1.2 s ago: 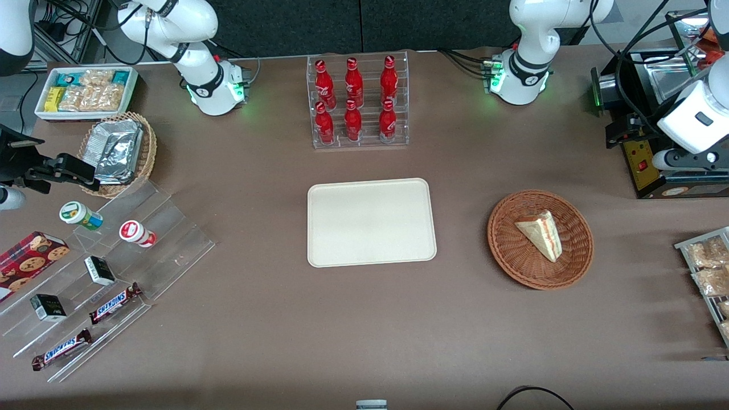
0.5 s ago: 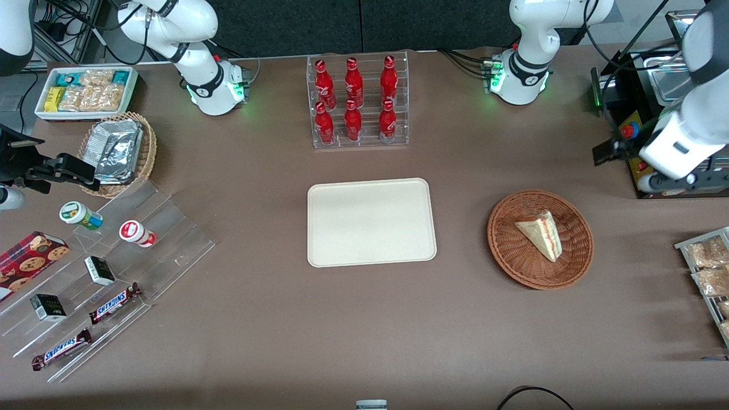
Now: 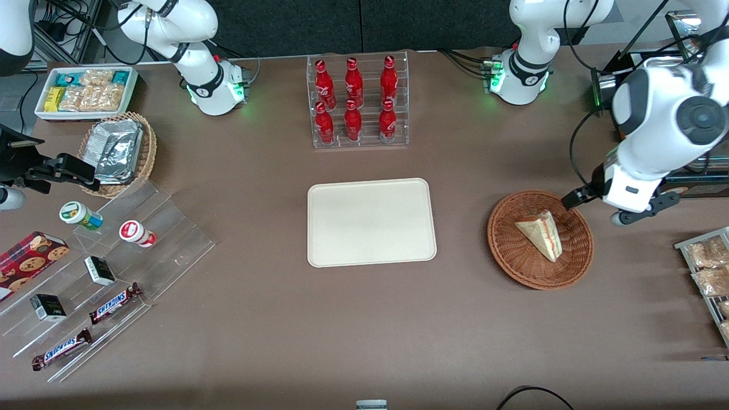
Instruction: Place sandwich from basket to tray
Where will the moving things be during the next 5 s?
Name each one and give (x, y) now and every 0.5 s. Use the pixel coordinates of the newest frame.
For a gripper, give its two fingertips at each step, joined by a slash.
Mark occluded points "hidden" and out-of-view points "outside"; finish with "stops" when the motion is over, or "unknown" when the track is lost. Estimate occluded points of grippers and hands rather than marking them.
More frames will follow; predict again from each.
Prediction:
triangular sandwich: (542, 235) (542, 235) (542, 235) (543, 234) (540, 231) (522, 224) (453, 217) (410, 218) (372, 220) (366, 218) (366, 218)
gripper: (568, 206)/(600, 192) (549, 224)/(573, 205) (532, 235)/(554, 218) (532, 232)/(546, 221) (544, 223)/(551, 218) (526, 211)/(531, 208) (443, 198)/(449, 196) (390, 199)/(396, 198) (366, 206)/(371, 205) stops

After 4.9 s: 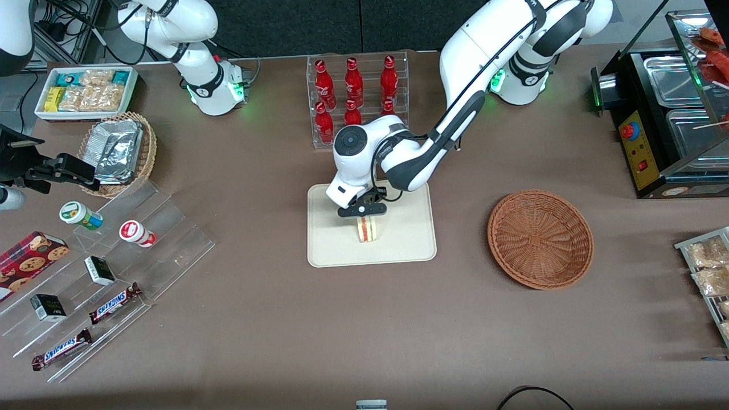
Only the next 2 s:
gripper: (363, 207)/(368, 206) (355, 208)/(379, 204) (379, 199)/(413, 187) (474, 195)/(514, 183) (545, 177)/(590, 169)

